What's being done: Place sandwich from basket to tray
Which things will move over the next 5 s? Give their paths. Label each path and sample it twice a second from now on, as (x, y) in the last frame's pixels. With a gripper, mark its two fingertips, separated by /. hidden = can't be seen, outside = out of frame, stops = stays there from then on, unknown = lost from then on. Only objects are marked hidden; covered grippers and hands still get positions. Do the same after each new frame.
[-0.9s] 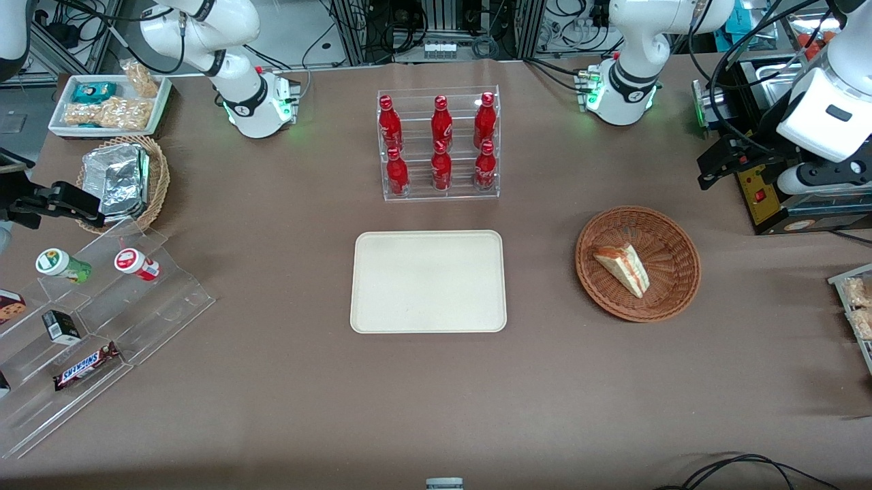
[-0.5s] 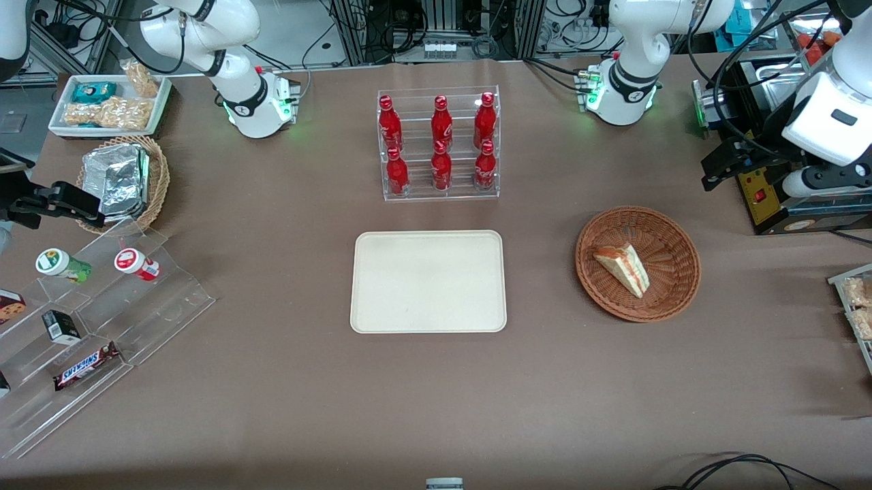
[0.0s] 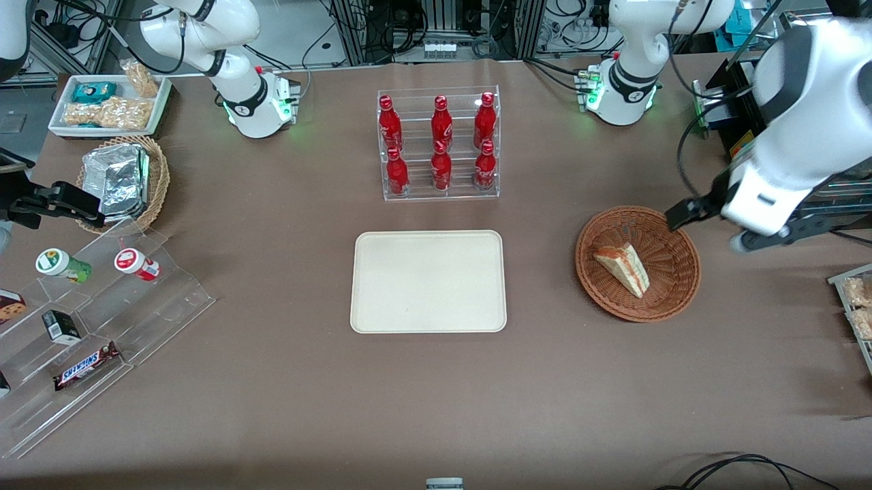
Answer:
triangular sandwich: (623, 268) (623, 268) (623, 268) (623, 269) (627, 266) (550, 256) (455, 259) (434, 264) (428, 268) stops
gripper: (672, 226)/(719, 215) (633, 260)/(661, 236) (616, 268)/(638, 242) (611, 267)/(630, 244) (620, 258)/(626, 251) (554, 233)/(559, 231) (447, 234)/(453, 233) (424, 250)/(434, 249) (420, 256)/(457, 252) (534, 229)/(583, 221) (710, 202)/(765, 192)

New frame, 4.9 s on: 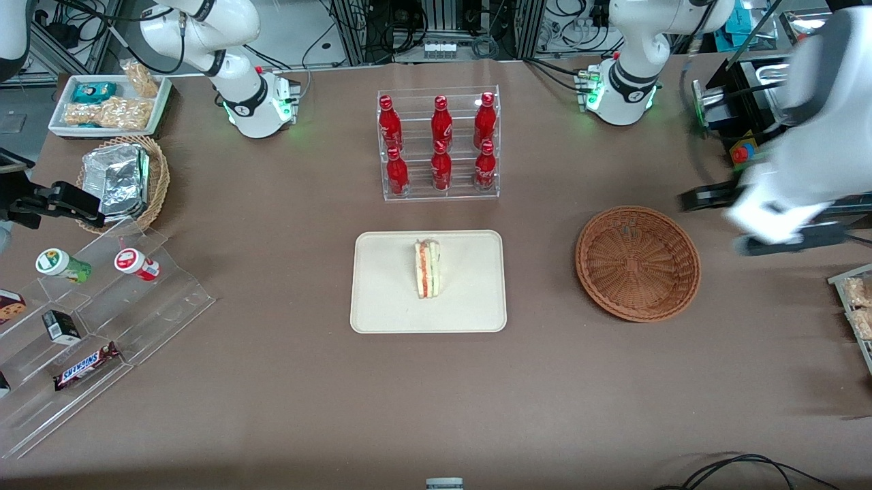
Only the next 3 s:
gripper: (690, 206)/(745, 196) (739, 182)/(796, 170) (731, 172)/(788, 162) (723, 175)/(780, 166) (717, 174)/(773, 167) (722, 189)/(778, 181) (725, 191)/(782, 182)

